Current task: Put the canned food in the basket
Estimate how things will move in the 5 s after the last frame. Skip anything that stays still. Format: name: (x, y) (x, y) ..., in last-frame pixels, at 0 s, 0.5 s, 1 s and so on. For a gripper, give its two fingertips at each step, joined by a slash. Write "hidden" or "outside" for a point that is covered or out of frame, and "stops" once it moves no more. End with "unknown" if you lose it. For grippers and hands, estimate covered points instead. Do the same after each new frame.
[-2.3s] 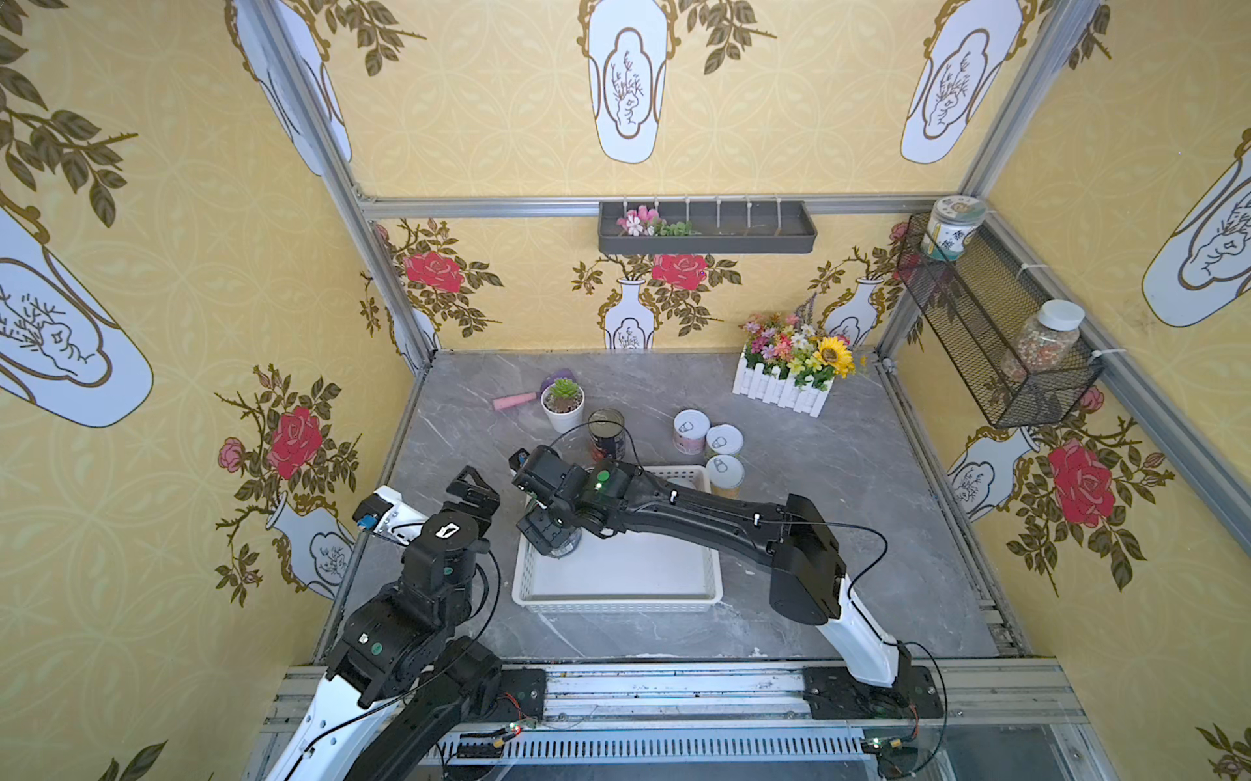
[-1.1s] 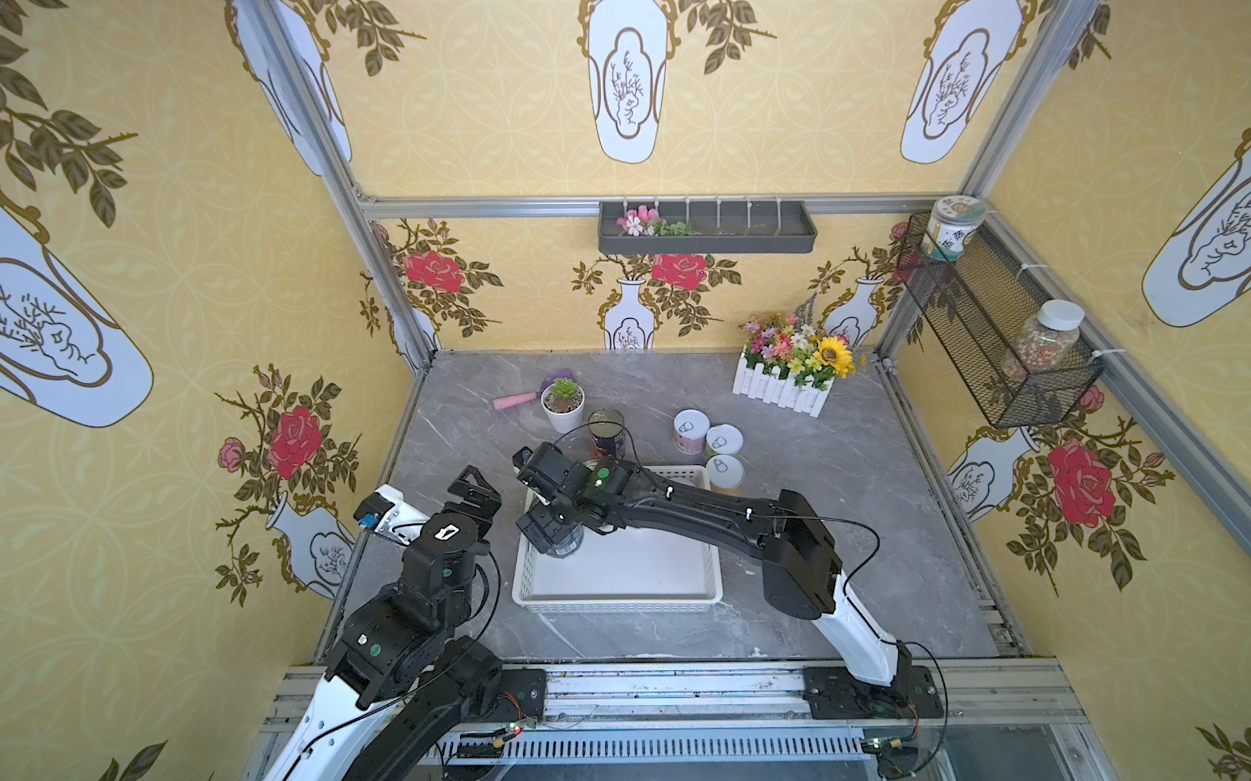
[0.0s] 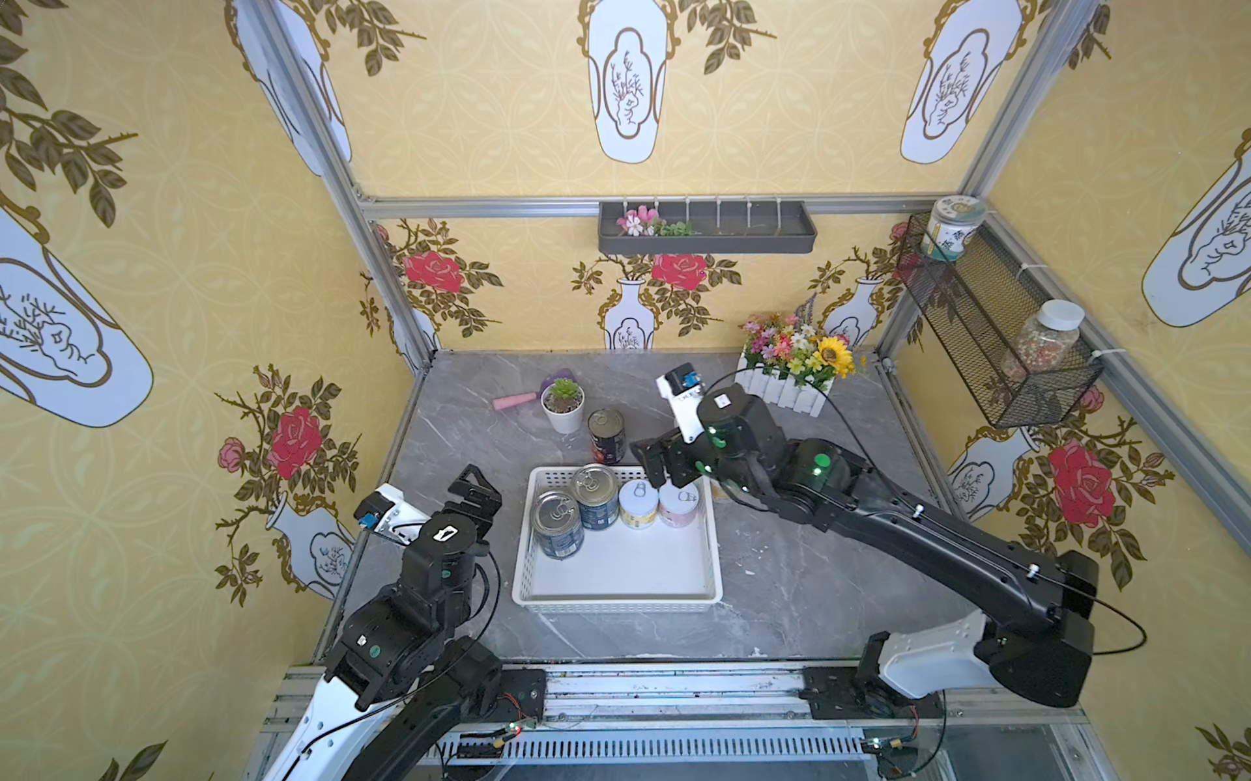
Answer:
robot's left gripper: (442, 511)/(476, 467) (462, 501)/(502, 461) (479, 493)/(523, 457) stops
robot's right gripper: (632, 447)/(680, 422) (717, 414)/(767, 414) (723, 421)/(771, 424) (708, 415)/(753, 415) (709, 424)/(753, 422) (701, 434)/(743, 433) (703, 437)/(743, 435) (706, 440)/(743, 438) (708, 439)/(742, 437) (715, 432)/(751, 430) (700, 427)/(739, 421)

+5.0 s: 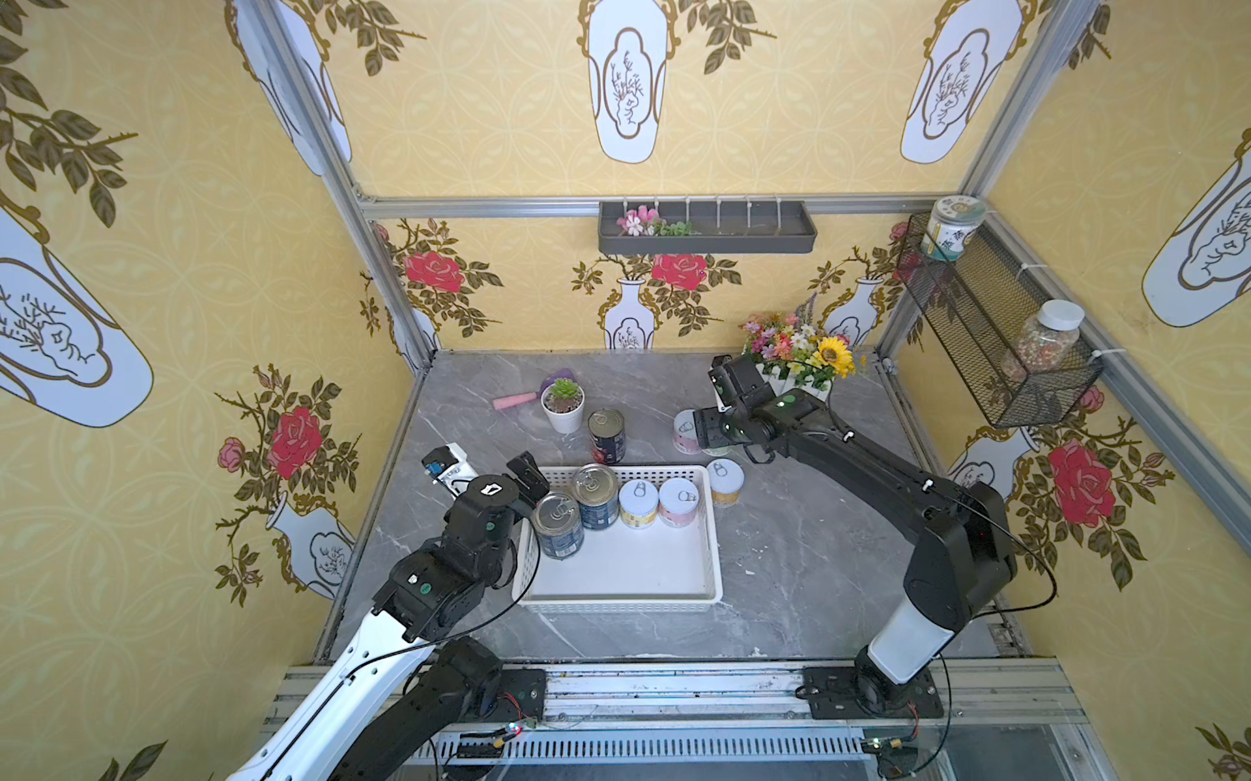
robot's right gripper: (700, 428)/(738, 421) (680, 453)/(718, 442) (647, 496)/(683, 477) (608, 531)/(641, 506) (587, 555)/(619, 527) (571, 574)/(601, 544) (546, 585)/(576, 554) (538, 587)/(568, 556) (531, 585)/(562, 554) (527, 593)/(564, 555) (539, 590)/(575, 549)

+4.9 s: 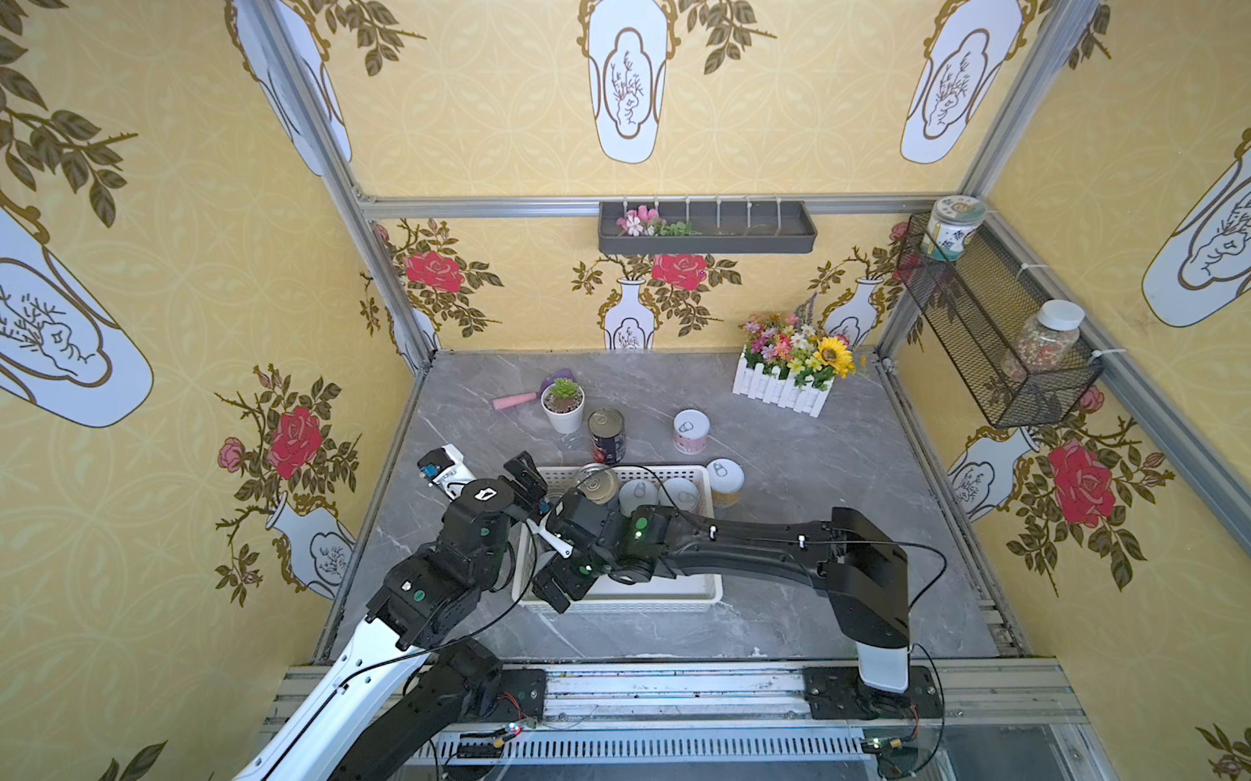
robot's left gripper: (485, 489)/(528, 455) (485, 489)/(529, 455) (485, 489)/(529, 455) (500, 483)/(545, 452) (576, 407)/(622, 382) (579, 425)/(625, 407) (583, 432)/(628, 416) (581, 433)/(625, 420) (582, 430)/(618, 421) (570, 426)/(605, 418) (587, 411)/(625, 402)
robot's right gripper: (535, 592)/(571, 551) (584, 549)/(621, 511) (660, 479)/(705, 467) (696, 456)/(744, 456) (729, 446)/(780, 456) (725, 450)/(776, 460) (720, 454)/(770, 462) (716, 456)/(765, 464) stops

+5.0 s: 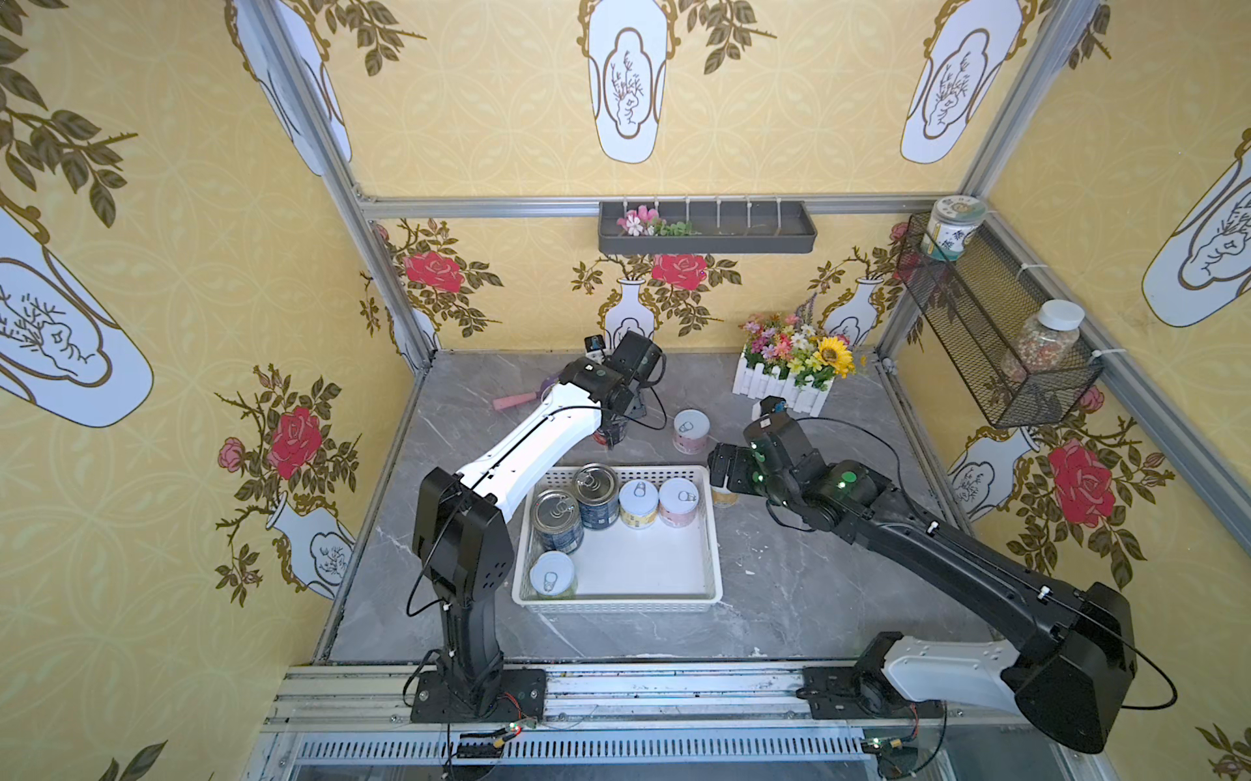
dark can with red label: (608, 424) (633, 437) (651, 470) (635, 510) (622, 537) (613, 552) (605, 560) stops
robot's left gripper: (587, 411)/(625, 402) (611, 420)/(652, 414) (621, 458)/(665, 458) (609, 489)/(653, 489) (594, 521)/(638, 521) (588, 534)/(632, 534) (579, 542)/(623, 539) (575, 542)/(622, 538) (584, 513)/(638, 504) (535, 497)/(588, 479) (517, 506)/(570, 485)

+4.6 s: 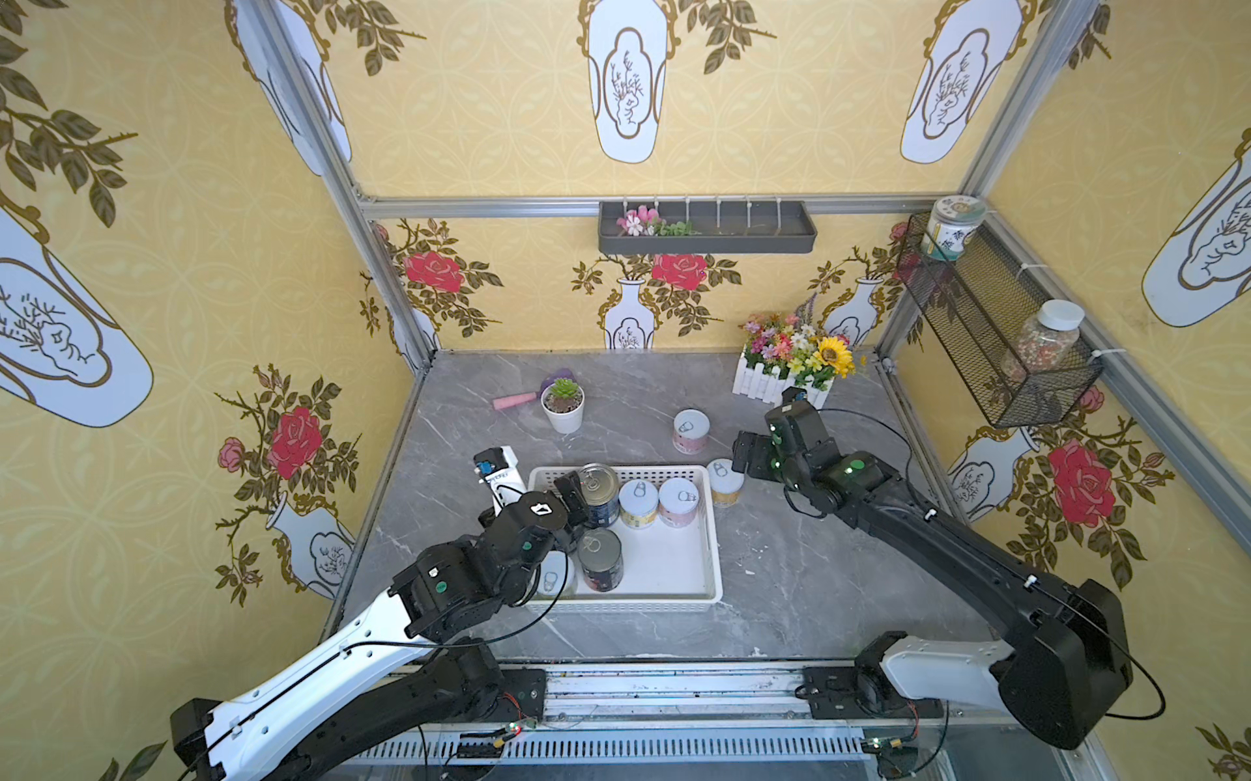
robot's right gripper: (734, 446)/(783, 455) (717, 459)/(763, 465) (701, 466)/(745, 470) (708, 464)/(752, 469) (706, 469)/(750, 473) (705, 470)/(749, 473) (703, 471)/(747, 473) (697, 465)/(740, 466) (696, 467)/(740, 465) (691, 467)/(734, 464) (714, 462)/(758, 465)

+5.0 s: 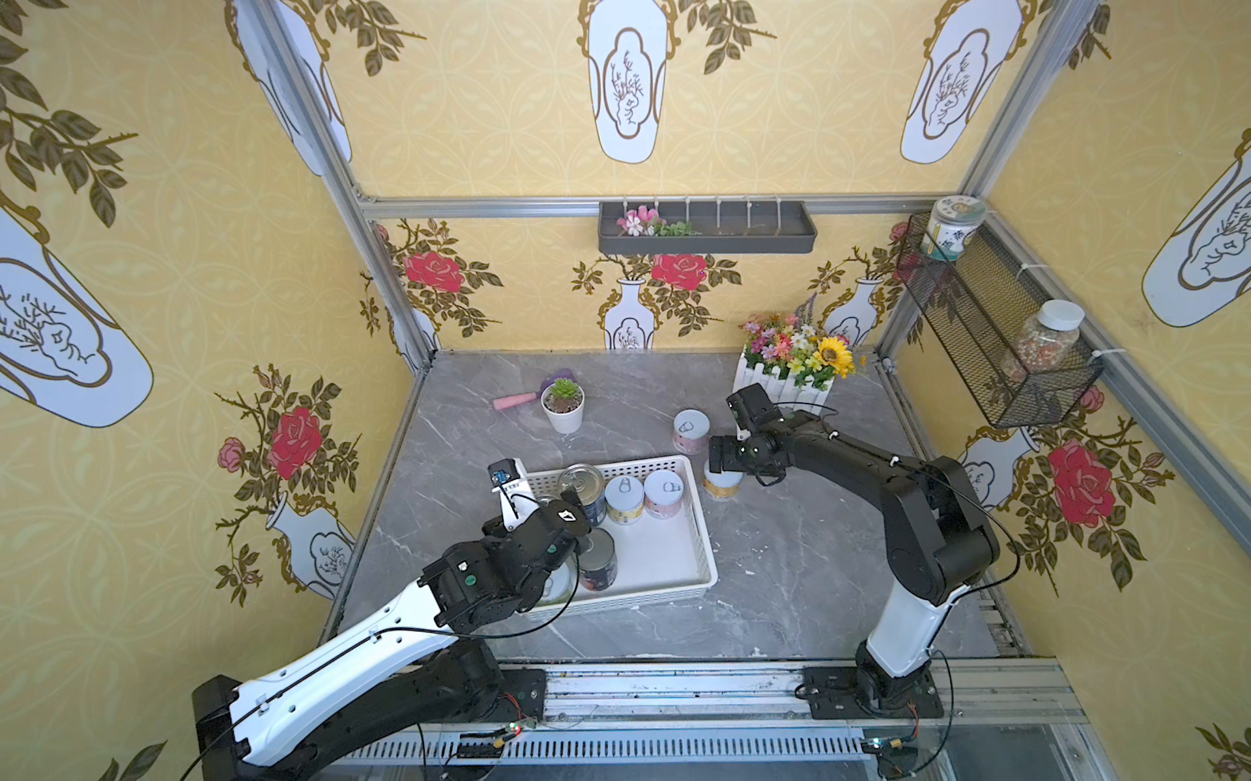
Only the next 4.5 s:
small yellow can: (723, 476) (727, 476) (727, 476) (726, 476) (722, 474) (719, 473) hidden hidden hidden (647, 529)
robot's right gripper: (714, 462)/(758, 465) (699, 467)/(744, 465) (705, 470)/(751, 466) (707, 473)/(748, 469) (708, 472)/(744, 469) (697, 467)/(735, 460) (667, 497)/(706, 482) (643, 520)/(680, 502) (631, 523)/(666, 504) (625, 528)/(660, 511)

